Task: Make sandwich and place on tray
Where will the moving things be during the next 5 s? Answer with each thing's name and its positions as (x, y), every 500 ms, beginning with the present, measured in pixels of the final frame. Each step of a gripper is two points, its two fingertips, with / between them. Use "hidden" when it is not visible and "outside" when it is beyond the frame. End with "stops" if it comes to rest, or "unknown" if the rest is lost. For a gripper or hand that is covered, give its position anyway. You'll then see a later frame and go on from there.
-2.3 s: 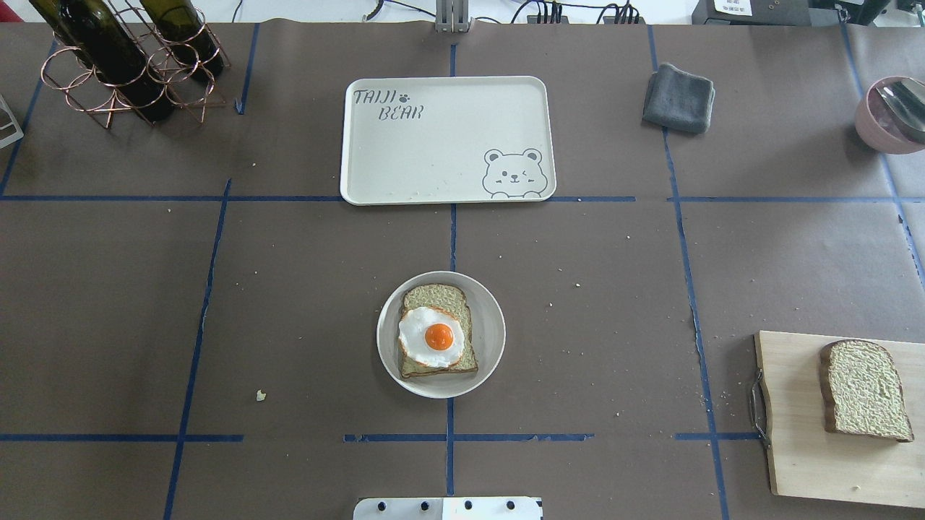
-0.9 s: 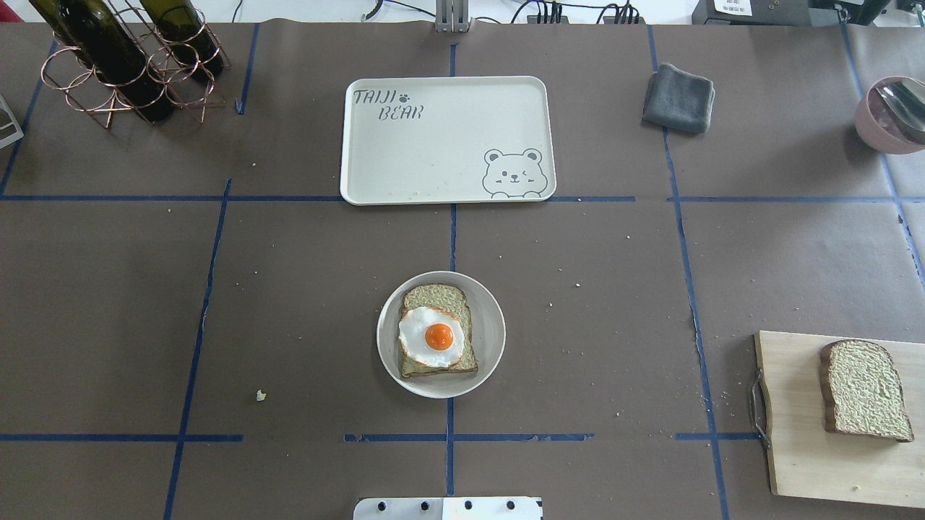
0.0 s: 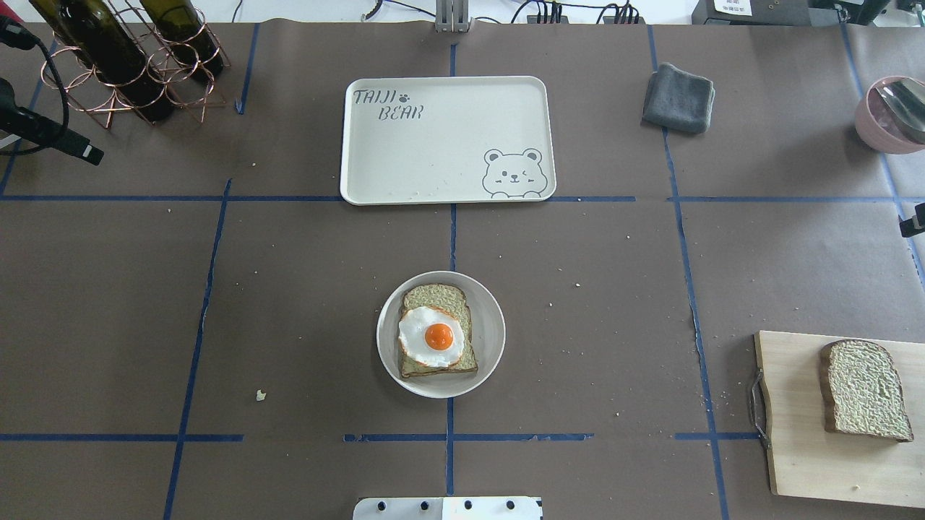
bread slice: (866, 390) (866, 390) (866, 390) (866, 390) (866, 390) (866, 390) (871, 391) (859, 387) (825, 357) (724, 307) (596, 277)
robot's left gripper: (54, 142)/(98, 160) (85, 151)/(130, 167) (141, 172)/(187, 182) (154, 174)/(201, 183) stops
robot's right gripper: (906, 232)/outside (883, 307)/outside (883, 367)/outside (888, 385)/outside (886, 391)/(921, 392) (887, 395)/(917, 396) (890, 397)/(907, 397) (890, 393)/(894, 393) (865, 366)/(869, 366) (762, 303)/(765, 303) (591, 282)/(595, 283)

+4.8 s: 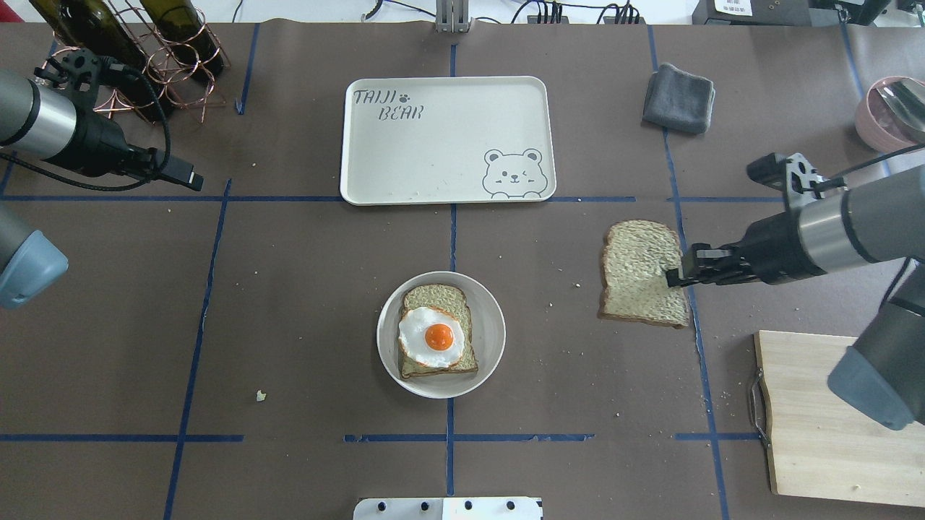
bread slice: (645, 274) (540, 282) (484, 305) (434, 325) (432, 326) (429, 326) (431, 325) (431, 325) (432, 325) (432, 325) (437, 306)
round white plate: (441, 334) (441, 334) (441, 334) (441, 334) (441, 334) (441, 334) (441, 334) (441, 334) (442, 334) (442, 333) (447, 316)
robot's left gripper: (153, 177)/(200, 185) (153, 177)/(199, 185) (153, 178)/(199, 186) (153, 178)/(199, 186) (156, 176)/(202, 184) (201, 183)/(248, 184) (301, 255)/(348, 251) (349, 307)/(379, 305) (365, 328)/(392, 327) (376, 341)/(395, 340) (388, 340)/(391, 340)
robot's right gripper: (669, 280)/(672, 280) (518, 300)/(522, 300) (470, 320)/(474, 320) (463, 328)/(467, 328) (453, 320)/(480, 321) (480, 279)/(538, 284) (582, 243)/(642, 239) (672, 204)/(732, 198) (699, 190)/(758, 185) (701, 187)/(761, 183) (706, 183)/(766, 179)

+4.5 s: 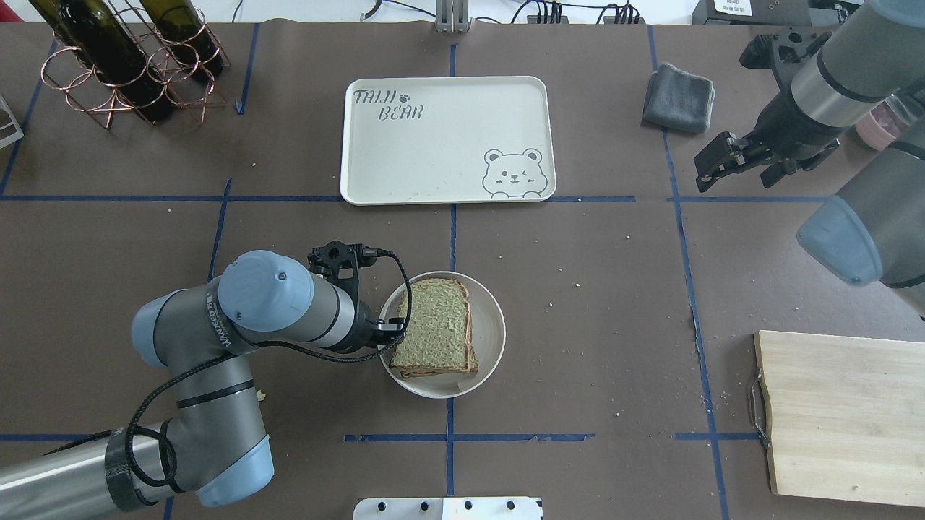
bread slice: (432, 325) (437, 307) (442, 288) (443, 248) (461, 168) (457, 134) (448, 117) stops
round white plate: (442, 334) (447, 317) (451, 299) (453, 260) (469, 183) (465, 148) (455, 131) (451, 124) stops
bread slice: (438, 332) (442, 316) (447, 299) (450, 260) (466, 184) (462, 150) (453, 132) stops
fried egg: hidden hidden hidden hidden (462, 186) (460, 151) (452, 134) stops
robot's left gripper: (376, 341)/(395, 340) (388, 340)/(392, 340) (394, 324)/(396, 323) (387, 272)/(389, 271) (415, 211)/(417, 210) (420, 184)/(421, 182) (418, 165)/(420, 164) (419, 160)/(420, 158) (389, 172)/(411, 143) (330, 178)/(371, 148) (246, 147)/(303, 139)
robot's right gripper: (701, 187)/(761, 183) (706, 183)/(766, 180) (725, 173)/(785, 170) (799, 167)/(858, 157) (899, 154)/outside outside outside outside outside outside outside

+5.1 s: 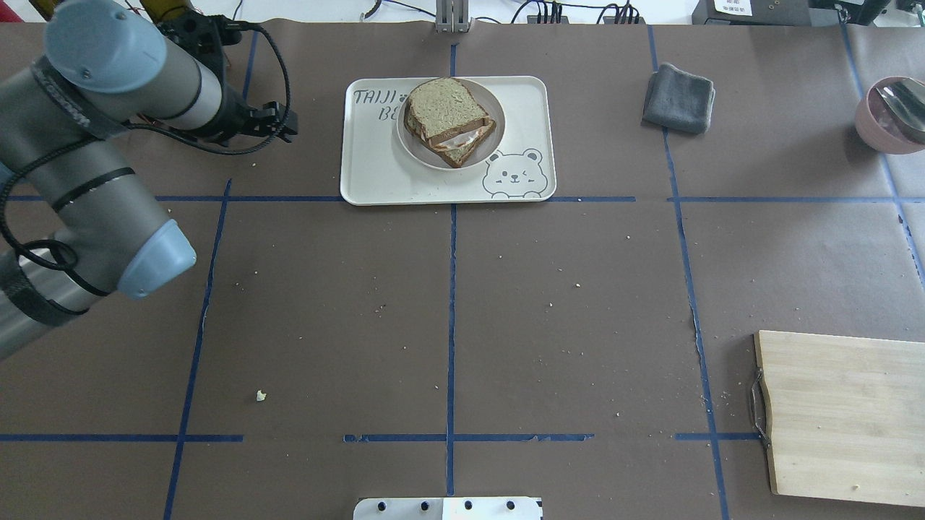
robot's left gripper: (232, 141)/(289, 136) (82, 94)/(141, 114) outside/(37, 139) outside outside outside outside outside outside stops

